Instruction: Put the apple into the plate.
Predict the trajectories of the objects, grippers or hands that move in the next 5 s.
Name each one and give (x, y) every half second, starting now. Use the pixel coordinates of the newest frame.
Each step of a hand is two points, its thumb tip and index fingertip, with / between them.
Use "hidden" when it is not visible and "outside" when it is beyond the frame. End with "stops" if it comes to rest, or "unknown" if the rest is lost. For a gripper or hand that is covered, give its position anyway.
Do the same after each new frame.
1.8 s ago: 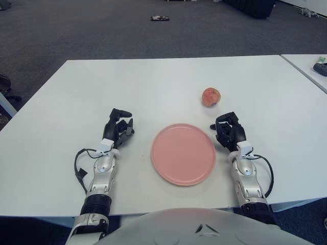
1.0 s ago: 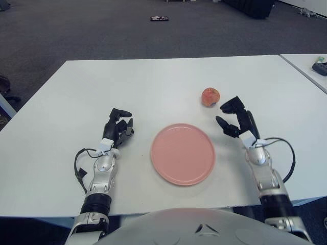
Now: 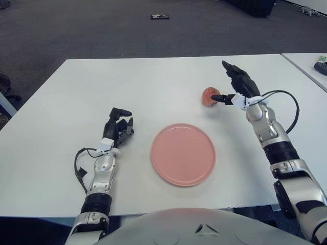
red apple: (211, 97) (211, 97) (211, 97) (211, 97) (210, 97) (210, 97) (210, 98) (209, 100) (208, 101) (208, 102) (206, 103)
left robot hand: (132, 118)/(131, 114) (131, 118)/(131, 114) (131, 118)/(130, 114) (130, 118)/(129, 113) (129, 118)/(128, 113) (128, 119)/(127, 114) (127, 121)/(126, 116) (126, 122)/(125, 117) stops
right robot hand: (212, 97)/(223, 62) (207, 99)/(214, 66) (203, 101)/(207, 71) (201, 108)/(204, 78) (200, 111)/(202, 83) (199, 110)/(202, 83) (198, 108)/(201, 87) (197, 108)/(200, 93) (197, 107)/(199, 96) (198, 107)/(199, 97) (197, 108)/(196, 98)

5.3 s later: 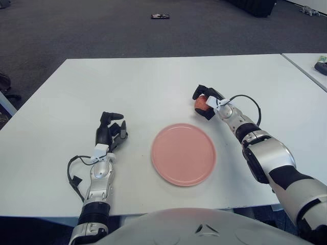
red apple: (203, 104) (201, 100) (201, 96) (199, 106) (196, 118) (195, 133) (193, 143) (193, 139) (192, 137) stops
right robot hand: (195, 109)/(194, 98) (194, 103)/(193, 93) (194, 100)/(193, 89) (195, 114)/(191, 103) (196, 129)/(189, 117) (196, 146)/(188, 136) (196, 159)/(186, 150) (193, 157)/(182, 146) (189, 157)/(169, 136) (189, 145)/(165, 113) (192, 133)/(168, 91)

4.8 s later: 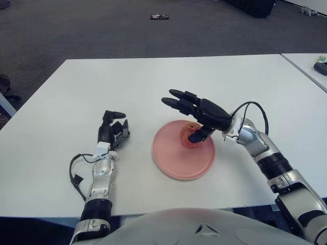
right robot hand: (189, 139)/(162, 100) (198, 123)/(181, 78) (212, 108)/(212, 67) (219, 103)/(220, 86) (220, 105)/(222, 100) (217, 112)/(220, 109) (214, 117)/(217, 114) (214, 118)/(217, 115) (216, 120)/(219, 117) (219, 121)/(221, 118) (220, 122)/(223, 119)

